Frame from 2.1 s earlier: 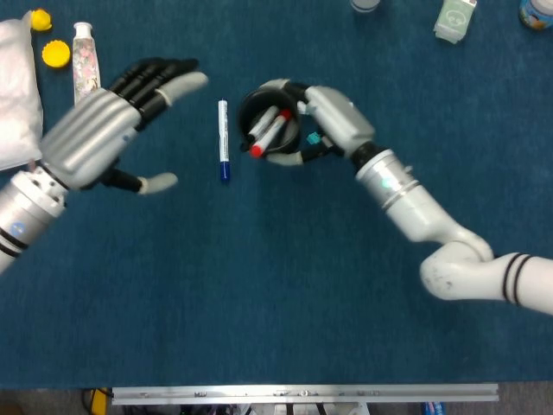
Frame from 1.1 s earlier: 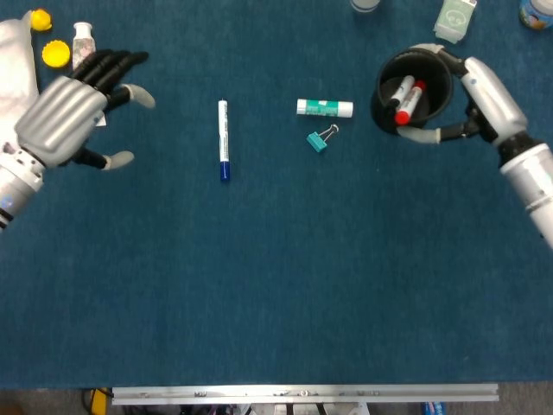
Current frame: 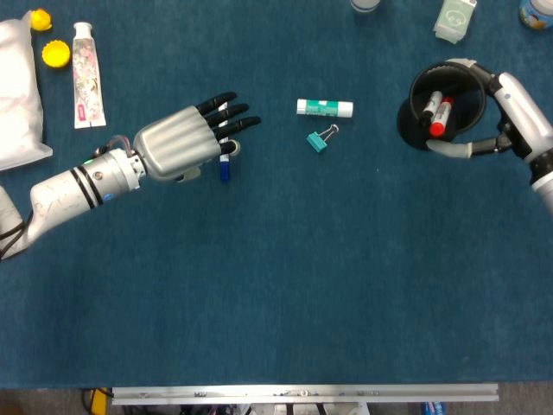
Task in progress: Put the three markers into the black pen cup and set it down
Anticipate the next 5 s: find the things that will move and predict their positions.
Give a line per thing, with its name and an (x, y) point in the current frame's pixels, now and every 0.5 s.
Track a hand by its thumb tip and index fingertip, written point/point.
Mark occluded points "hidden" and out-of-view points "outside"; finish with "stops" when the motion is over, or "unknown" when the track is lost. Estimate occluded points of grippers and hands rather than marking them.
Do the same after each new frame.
black pen cup: (442, 106) (442, 106) (446, 105) (448, 105) (448, 105) (450, 104) (452, 104) (453, 103) (453, 103) (456, 102) (459, 100)
red-capped marker: (442, 117) (442, 117) (446, 114) (447, 114) (448, 115) (450, 114) (452, 113) (454, 112) (454, 112) (457, 111) (460, 109)
black-capped marker: (430, 109) (430, 109) (435, 107) (437, 107) (438, 107) (440, 106) (443, 105) (444, 105) (445, 104) (447, 103) (450, 101)
left robot hand: (199, 172)/(233, 154) (210, 169)/(239, 162) (213, 168)/(242, 165) (215, 169)/(242, 167) (215, 169)/(239, 167) (215, 169)/(236, 168) (215, 170)/(236, 169) stops
right robot hand: (428, 144)/(444, 62) (427, 143)/(445, 63) (431, 140)/(450, 61) (432, 140)/(452, 62) (433, 141)/(453, 62) (435, 139)/(456, 62) (438, 138)/(459, 61) (439, 138)/(461, 61) (439, 137)/(462, 60) (441, 137)/(465, 59) (444, 135)/(468, 58)

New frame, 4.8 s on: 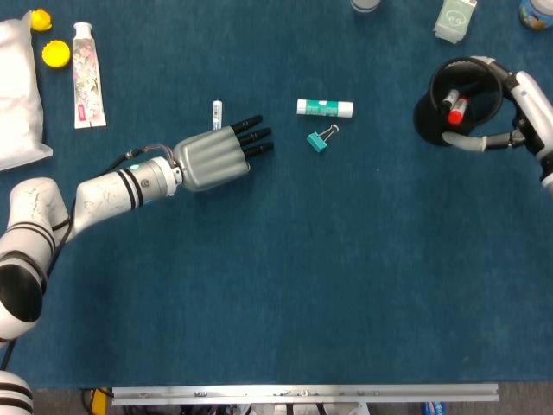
black pen cup: (458, 101) (461, 99) (462, 98) (463, 98) (459, 103) (431, 114) (392, 123) (342, 133) (299, 140) (264, 143) (253, 142)
blue-capped marker: (218, 141) (219, 141) (216, 141) (214, 141) (209, 136) (201, 133) (195, 136) (196, 141) (205, 143) (218, 145) (239, 152)
red-capped marker: (459, 110) (461, 109) (462, 108) (463, 107) (460, 112) (431, 124) (390, 132) (342, 144) (301, 151) (266, 154) (257, 154)
black-capped marker: (449, 102) (452, 100) (453, 99) (454, 98) (449, 103) (420, 116) (379, 127) (331, 139) (290, 147) (256, 150) (247, 146)
left robot hand: (215, 173)/(235, 172) (216, 173)/(237, 172) (215, 172)/(233, 171) (214, 172)/(230, 170) (213, 169)/(227, 165) (206, 161)/(212, 152) (201, 161)/(202, 148) (203, 165)/(201, 149) (210, 165)/(205, 148) (221, 163)/(214, 145) (239, 170)/(232, 151)
right robot hand: (443, 136)/(467, 59) (445, 134)/(470, 57) (446, 133)/(472, 56) (447, 132)/(473, 55) (444, 137)/(468, 59) (418, 149)/(436, 72) (380, 158)/(390, 82) (336, 169)/(338, 95) (297, 175)/(294, 104) (263, 178)/(257, 110) (252, 177)/(246, 109)

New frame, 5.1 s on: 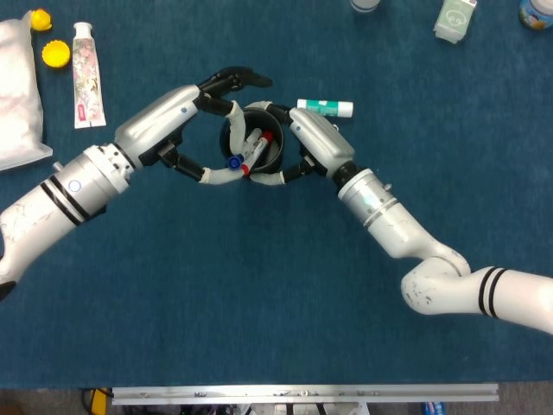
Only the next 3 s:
black pen cup: (251, 142) (251, 144) (269, 152) (275, 160) (282, 163) stops
blue-capped marker: (243, 154) (268, 153) (283, 161) (283, 169) (281, 170) (287, 171) (287, 171)
red-capped marker: (257, 153) (258, 166) (271, 169) (271, 175) (272, 167) (273, 172) (273, 172)
black-capped marker: (247, 145) (240, 149) (259, 157) (268, 152) (277, 151) (279, 164) (279, 164)
left robot hand: (243, 171)/(236, 153) (262, 155)/(277, 92) (219, 150)/(242, 68) (204, 154)/(230, 72) (194, 153)/(220, 72) (155, 137)/(175, 59) (83, 131)/(89, 55)
right robot hand: (251, 176)/(245, 108) (251, 179)/(245, 110) (268, 186)/(266, 118) (275, 194)/(266, 118) (292, 199)/(279, 112) (364, 179)/(357, 89) (494, 146)/(504, 67)

